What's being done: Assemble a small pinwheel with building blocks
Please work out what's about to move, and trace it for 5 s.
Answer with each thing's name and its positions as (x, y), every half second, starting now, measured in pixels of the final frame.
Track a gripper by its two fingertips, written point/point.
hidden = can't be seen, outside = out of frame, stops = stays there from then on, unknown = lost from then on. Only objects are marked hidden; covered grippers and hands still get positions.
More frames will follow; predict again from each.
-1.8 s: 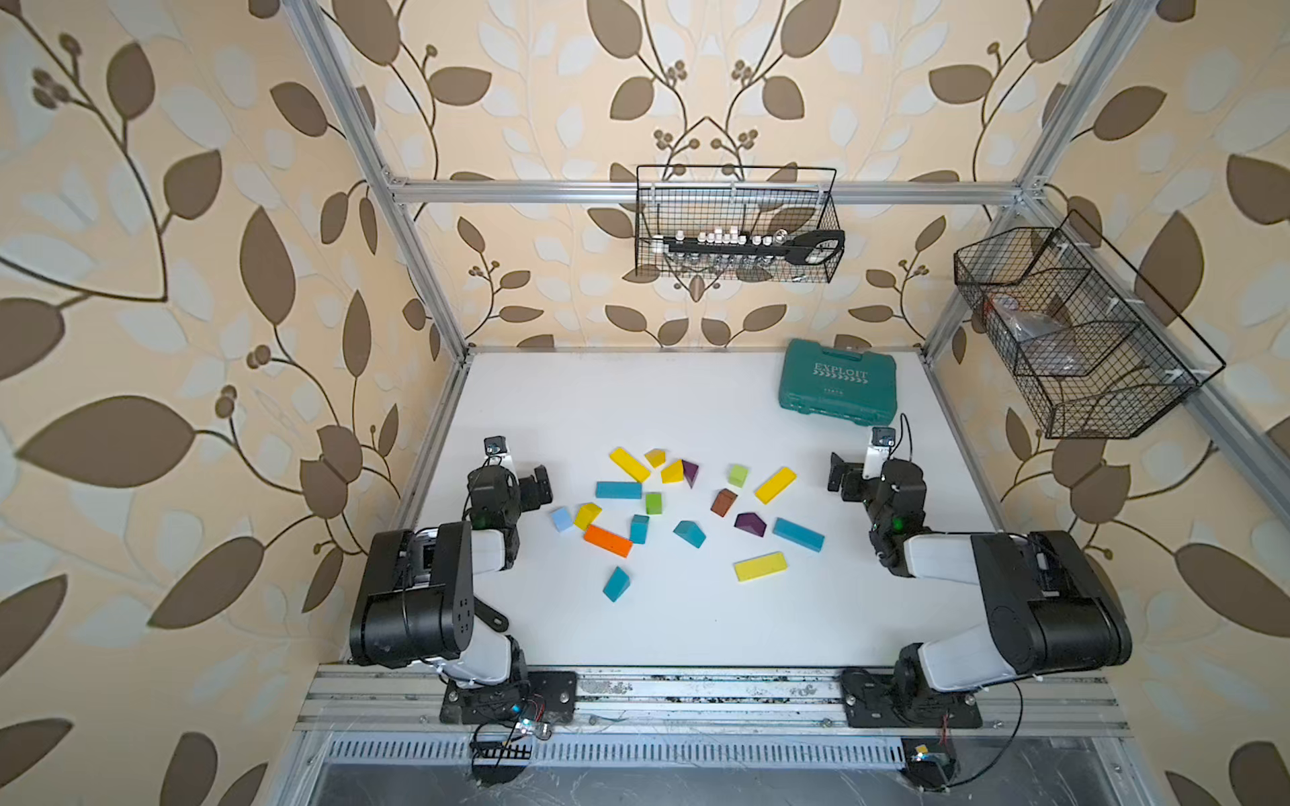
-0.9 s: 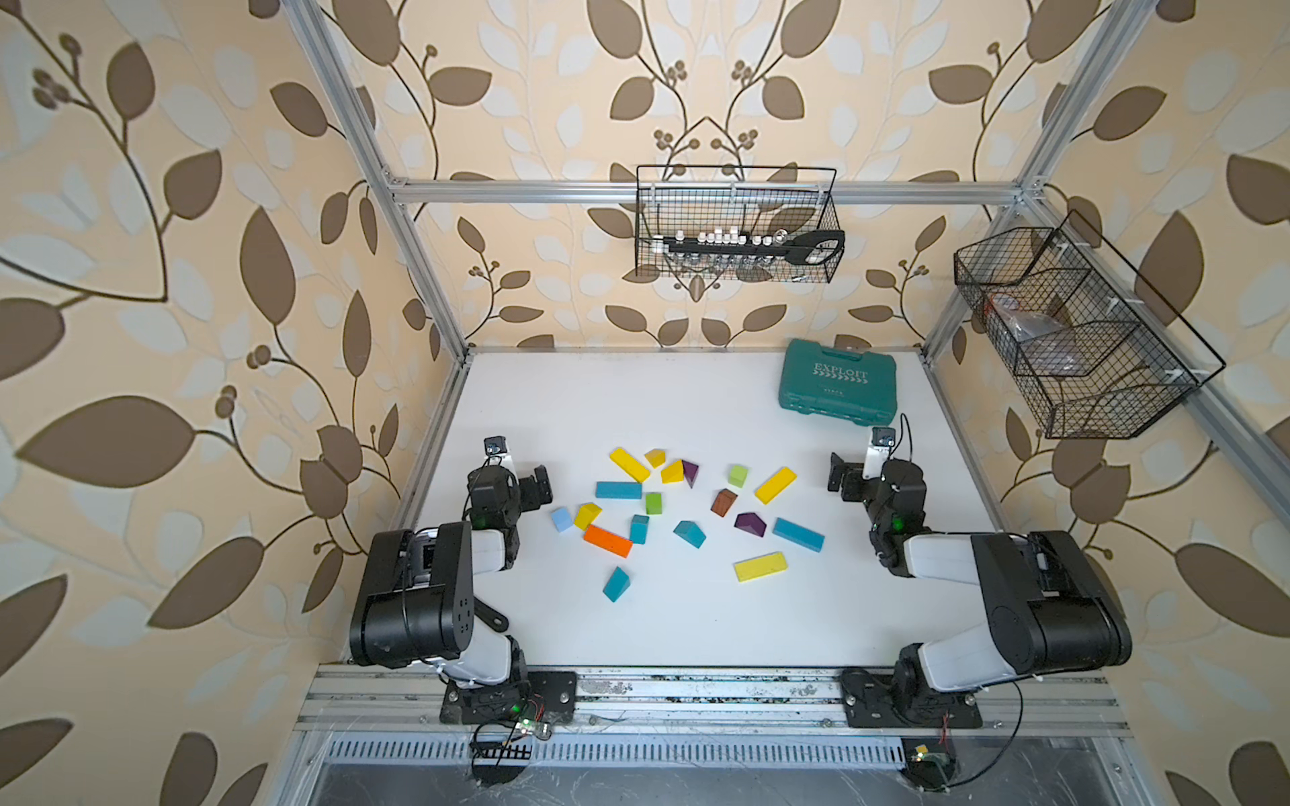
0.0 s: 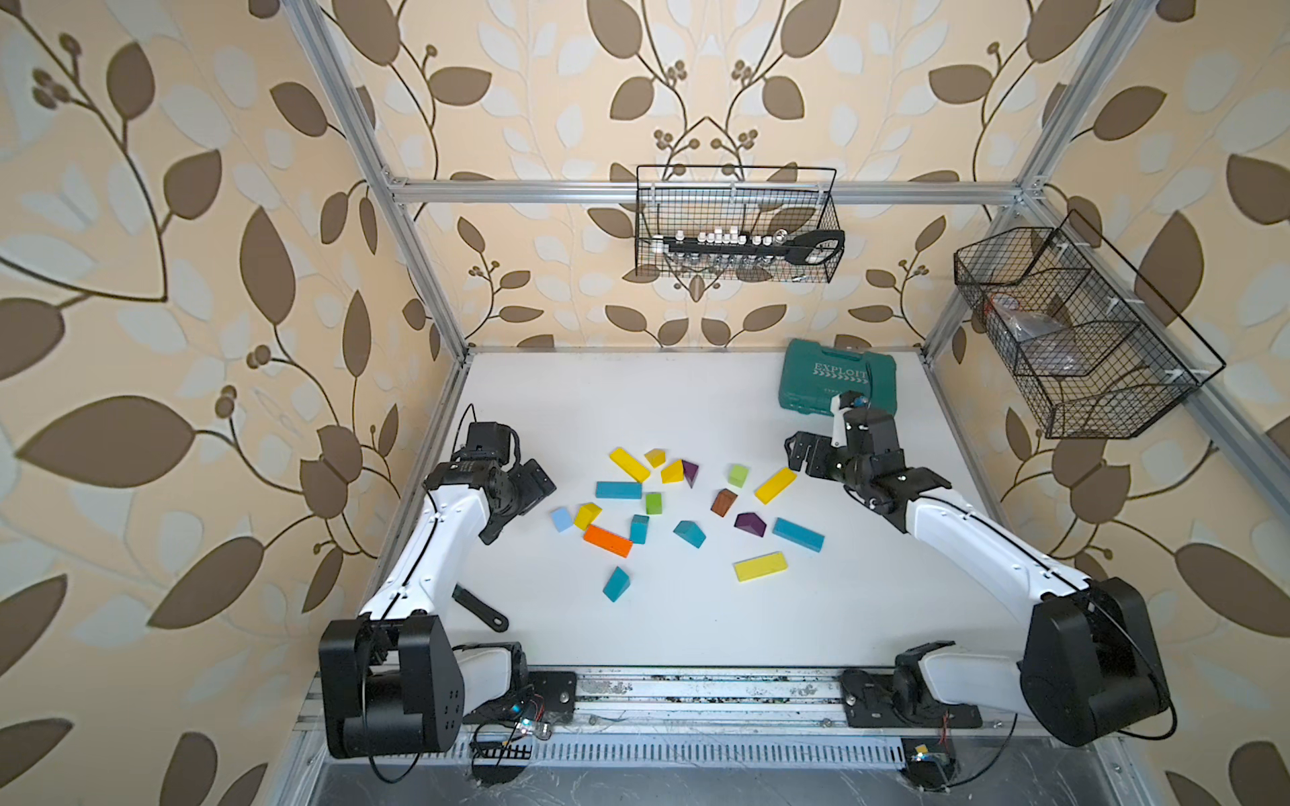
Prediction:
light blue cube: (560, 518) (562, 520) (574, 516) (619, 486) (607, 482) (594, 479) (587, 475) (584, 474) hidden hidden hidden
long teal block: (619, 490) (619, 490) (619, 490) (640, 477) (653, 469) stops
long yellow block: (629, 465) (629, 465) (629, 465) (643, 457) (655, 448) stops
left gripper: (528, 508)/(554, 486) (548, 530)/(578, 508) (564, 520)/(588, 506) (607, 490)/(631, 481) (595, 484)/(619, 478) (582, 480)/(606, 476) (574, 476)/(600, 474) (558, 472)/(604, 468) (562, 494)/(611, 491) (579, 517)/(616, 516) (585, 507)/(611, 507)

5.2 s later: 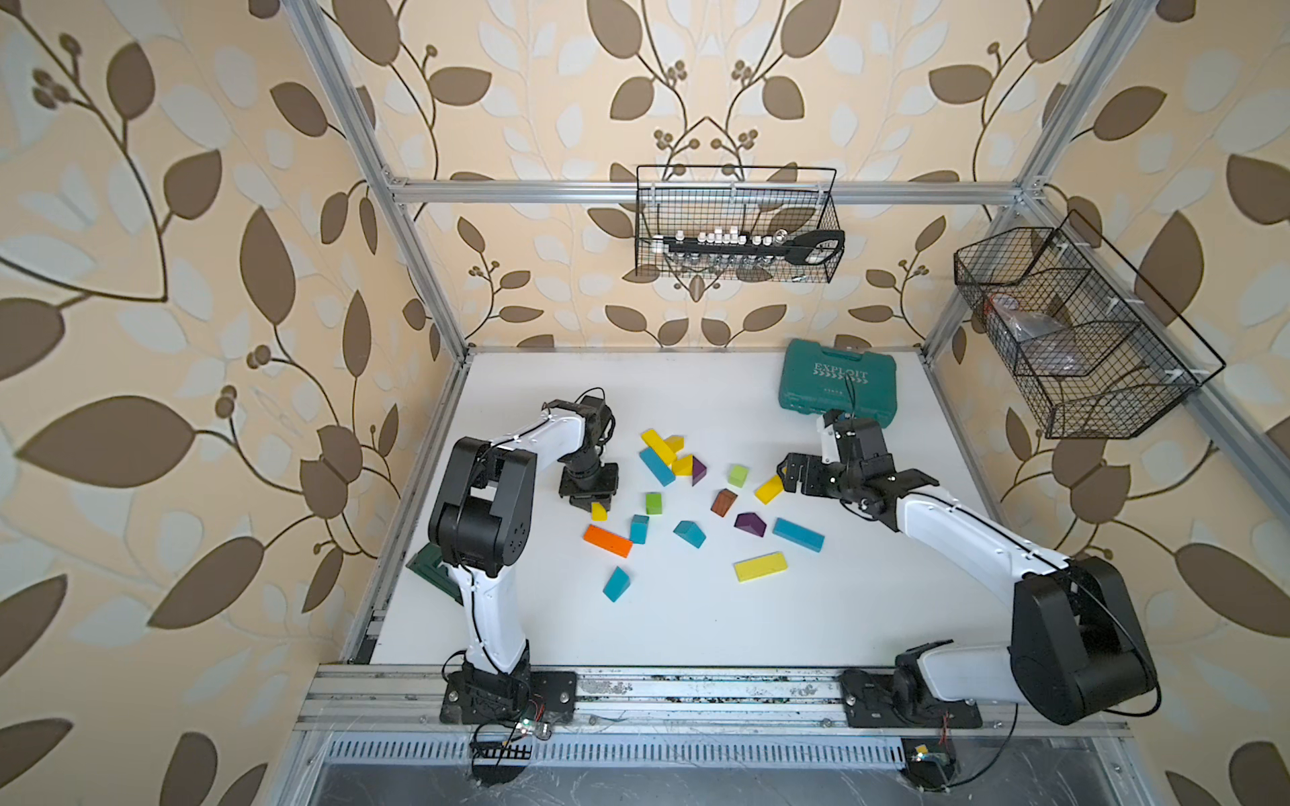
yellow wedge block: (599, 510) (619, 482) (646, 480) (666, 482) (671, 490) (674, 489) (677, 488) (679, 488) (670, 537) (664, 569) (663, 570)
left gripper: (584, 506)/(609, 506) (609, 486)/(625, 472) (637, 486)/(652, 472) (658, 488)/(672, 474) (663, 496)/(677, 484) (649, 499)/(667, 481) (635, 502)/(656, 478) (621, 506)/(645, 476) (594, 520)/(627, 491) (576, 535)/(617, 505) (584, 540)/(631, 516)
right gripper: (786, 490)/(780, 463) (724, 530)/(699, 504) (701, 515)/(706, 484) (684, 506)/(708, 469) (679, 514)/(695, 469) (677, 510)/(693, 473) (674, 506)/(690, 476) (671, 502)/(687, 480) (664, 551)/(679, 527) (658, 583)/(672, 559) (662, 588)/(676, 557)

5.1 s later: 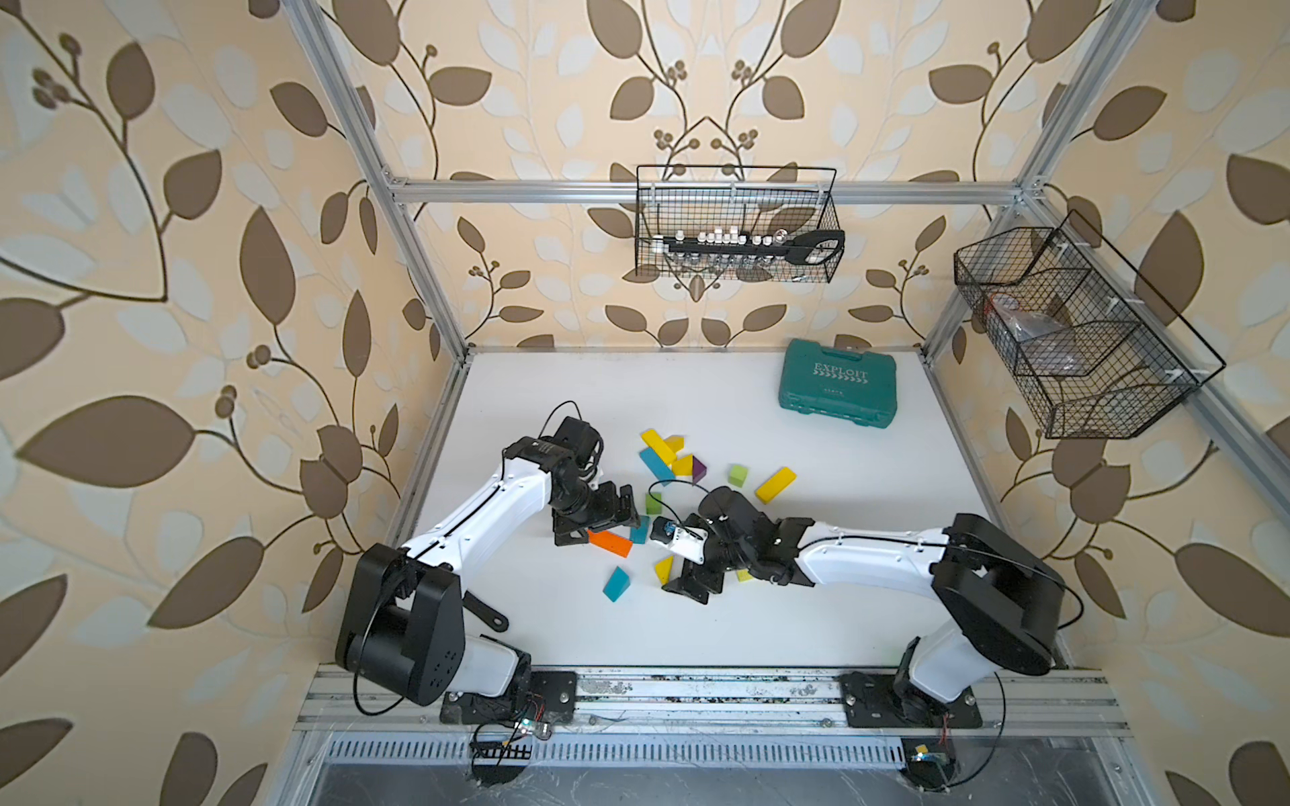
yellow wedge block: (663, 570) (663, 570) (662, 571) (661, 572) (610, 536) (524, 476) (528, 474) (548, 471) (563, 476) stops
left gripper: (587, 540)/(635, 518) (639, 554)/(683, 562) (643, 562)/(679, 566) (647, 569)/(675, 571) (598, 538)/(622, 534) (514, 482)/(536, 469) (518, 480)/(538, 463) (542, 481)/(555, 459) (557, 486)/(569, 463) stops
right gripper: (663, 588)/(677, 556) (718, 576)/(750, 554) stops

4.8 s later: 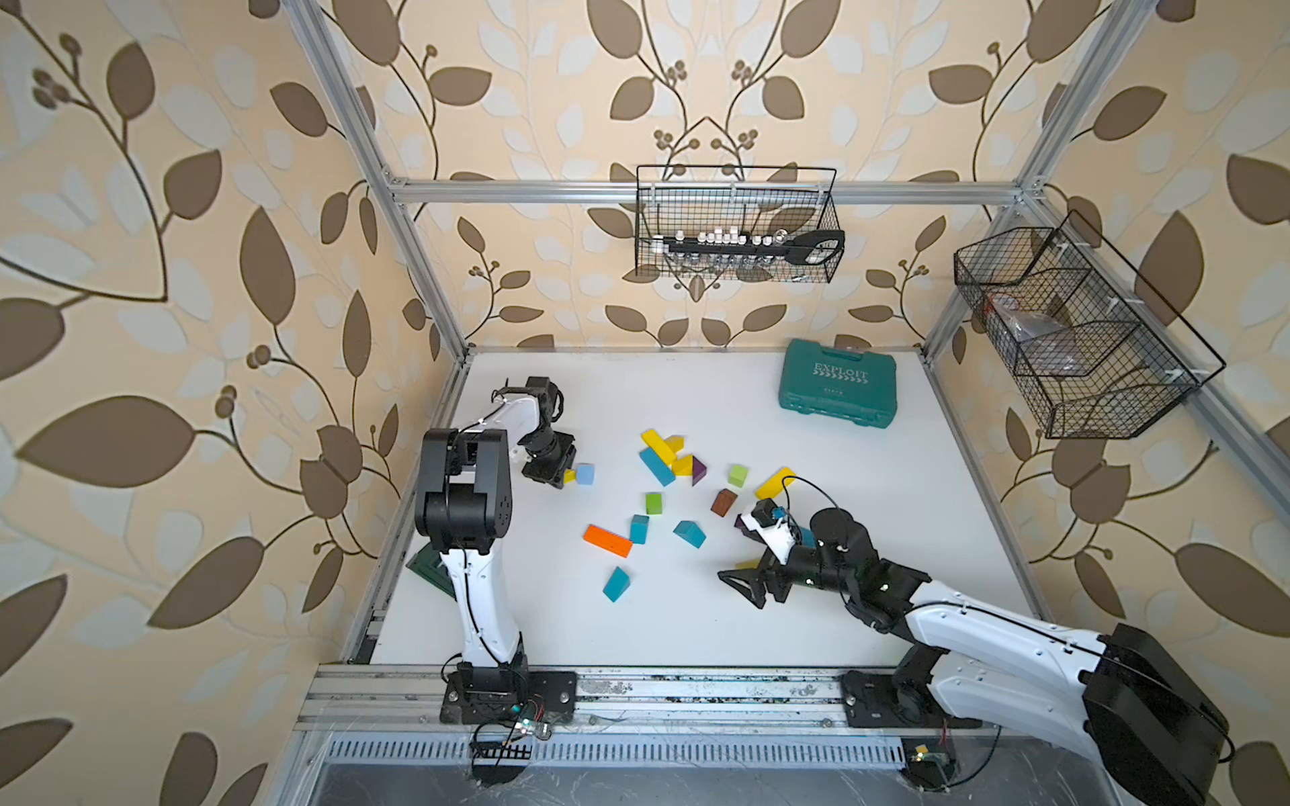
yellow wedge block: (683, 465) (683, 465) (683, 465) (683, 465) (683, 465) (681, 464) (690, 468) (699, 473) (709, 480) (719, 488) (724, 492)
left gripper: (560, 486)/(572, 463) (548, 487)/(572, 448) (501, 465)/(555, 410) (515, 507)/(556, 479) (518, 508)/(559, 482) (520, 508)/(562, 482) (570, 505)/(601, 481) (624, 503)/(642, 480) (664, 503)/(677, 481) (692, 505)/(708, 483) (708, 506)/(722, 485)
right gripper: (718, 572)/(756, 554) (720, 570)/(752, 548) (738, 534)/(722, 507) (721, 492)/(699, 474) (696, 481)/(687, 460) (685, 474)/(681, 455) (692, 476)/(690, 459) (700, 478)/(699, 464) (709, 484)/(708, 470) (719, 492)/(716, 478) (725, 496)/(720, 482)

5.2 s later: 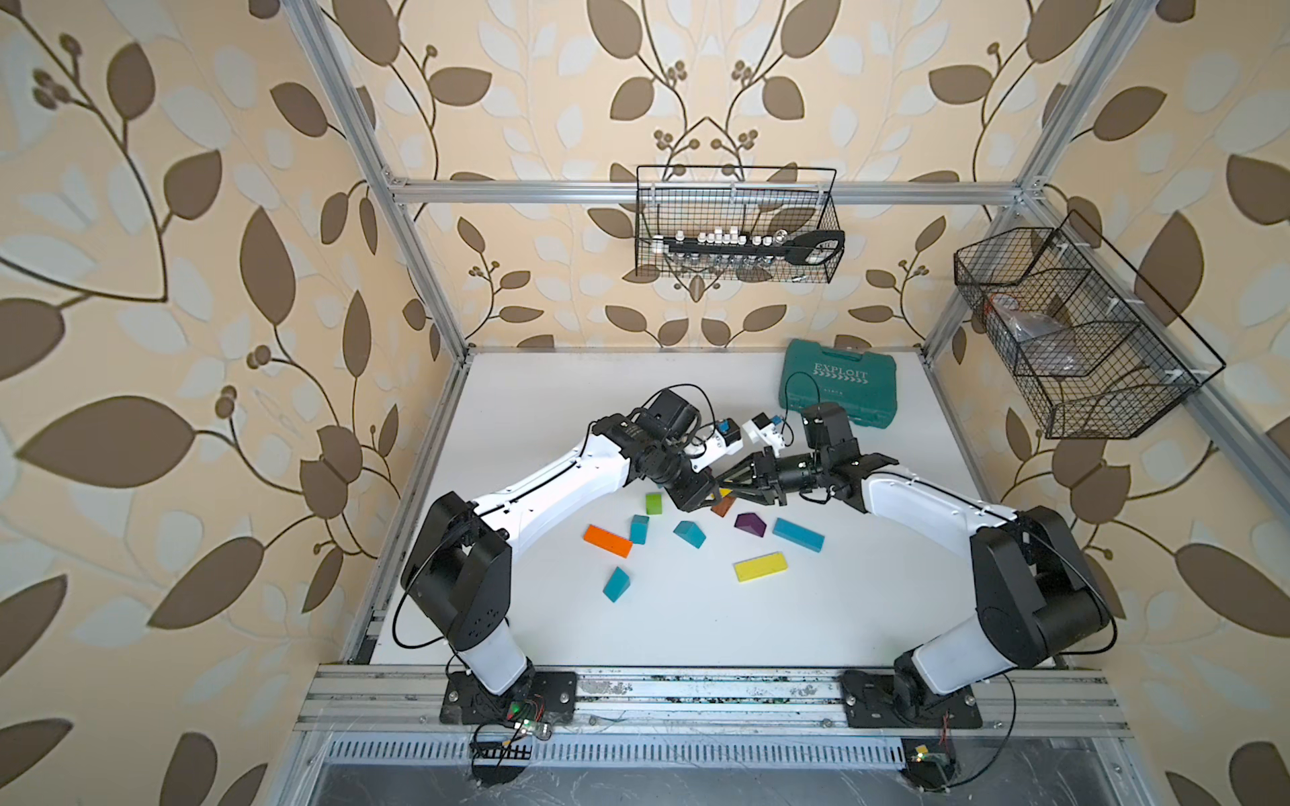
yellow wedge block: (724, 492) (724, 494) (691, 484) hidden hidden (597, 432) (598, 442) stops
left gripper: (709, 506)/(722, 486) (713, 504)/(720, 486) (683, 499)/(692, 478) (631, 473)/(649, 458) (588, 442)/(614, 434) (585, 438)/(613, 425) (588, 448)/(614, 434) (584, 453)/(613, 439) (585, 445)/(611, 437) stops
right gripper: (726, 496)/(720, 482) (726, 498)/(720, 482) (738, 496)/(725, 477) (749, 497)/(737, 478) stops

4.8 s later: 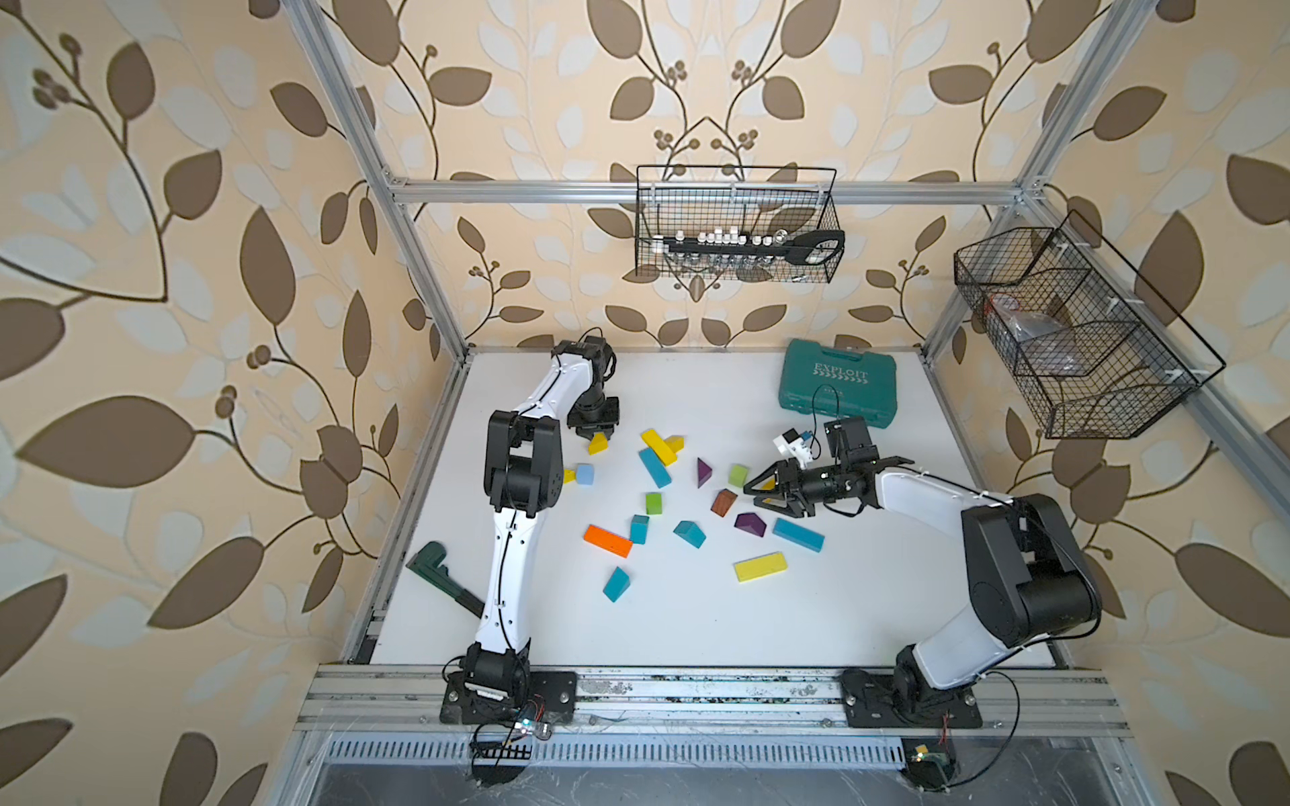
left gripper: (587, 437)/(609, 435) (578, 445)/(601, 439) (578, 449)/(603, 439) (577, 455)/(603, 442) (577, 457)/(603, 443) (576, 457)/(603, 444) (574, 457)/(605, 445) (570, 449)/(611, 429) (540, 433)/(595, 405) (530, 496)/(578, 465) (569, 505)/(618, 479)
right gripper: (756, 504)/(744, 488) (756, 504)/(744, 488) (756, 506)/(744, 490) (756, 507)/(744, 491) (756, 508)/(744, 492) (756, 510)/(744, 494) (756, 510)/(744, 496) (760, 514)/(748, 500) (732, 554)/(706, 540) (703, 554)/(685, 528) (694, 532)/(679, 513)

